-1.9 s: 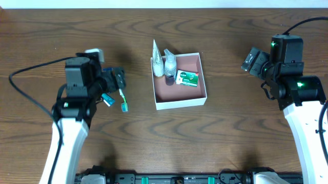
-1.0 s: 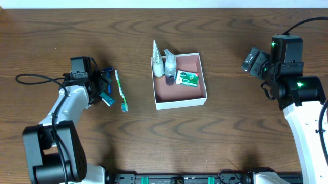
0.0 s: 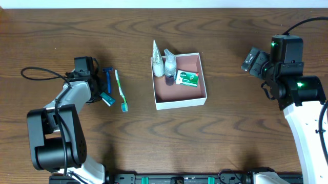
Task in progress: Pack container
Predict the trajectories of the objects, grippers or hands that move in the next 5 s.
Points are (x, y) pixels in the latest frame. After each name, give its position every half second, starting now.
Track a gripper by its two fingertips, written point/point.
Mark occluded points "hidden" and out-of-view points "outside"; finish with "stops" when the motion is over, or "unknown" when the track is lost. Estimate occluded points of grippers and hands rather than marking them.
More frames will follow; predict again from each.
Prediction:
red and teal toothpaste tube: (100, 93) (101, 93) (101, 93) (100, 93) (102, 93) (104, 76) (133, 73) (159, 71) (178, 83) (184, 94) (184, 95)
robot's left gripper: (94, 92)/(100, 86) (98, 89)/(103, 85) (97, 91)/(102, 87) (96, 89)/(102, 85) (98, 89)/(102, 86) (101, 73)/(106, 71) (134, 67)/(139, 68) (157, 66)/(161, 69) (171, 69)/(181, 76) (161, 64)/(173, 70) (117, 73)/(130, 71)

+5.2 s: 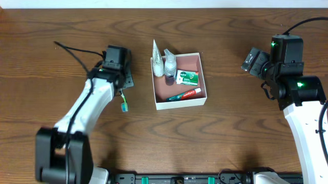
green and white toothbrush: (121, 91) (121, 91) (121, 91) (123, 91) (122, 91) (129, 68) (167, 64) (176, 87) (178, 94) stops
robot's left gripper: (116, 81)/(128, 78) (117, 90)/(129, 87) (119, 88)/(130, 84) (123, 86)/(126, 85) (121, 86)/(122, 86) (130, 62)/(131, 62) (169, 60)/(171, 61) (178, 63)/(190, 73) (147, 59)/(164, 66) (112, 67)/(129, 66) (103, 76)/(119, 71)

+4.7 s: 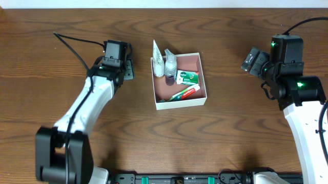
blue disposable razor: hidden hidden hidden (109, 79) (110, 79) (118, 69) (142, 61) (167, 74) (175, 85) (178, 89) (178, 89)
robot's left gripper: (112, 69)/(128, 67) (99, 71)/(115, 65) (106, 74)/(120, 70) (105, 75)/(114, 73) (109, 74)/(111, 73) (113, 60)/(115, 59) (151, 54)/(154, 55) (171, 69)/(174, 70) (168, 68)/(181, 77) (161, 60)/(183, 75) (121, 79)/(148, 90)

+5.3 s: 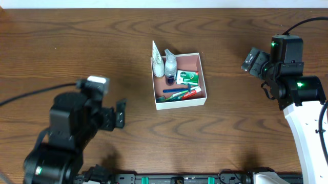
robot's left gripper: (92, 94)/(123, 100) (81, 97)/(111, 97) (85, 101)/(112, 100) (86, 104)/(112, 102) stops
robot's right gripper: (251, 55)/(279, 68) (251, 55)/(279, 68) (251, 55)/(279, 68) (251, 55)/(279, 68) (251, 55)/(279, 68) (251, 55)/(279, 68) (251, 59)/(279, 72) (256, 56)/(282, 67) (253, 86)/(276, 92) (249, 96)/(272, 102) (239, 102)/(265, 103)

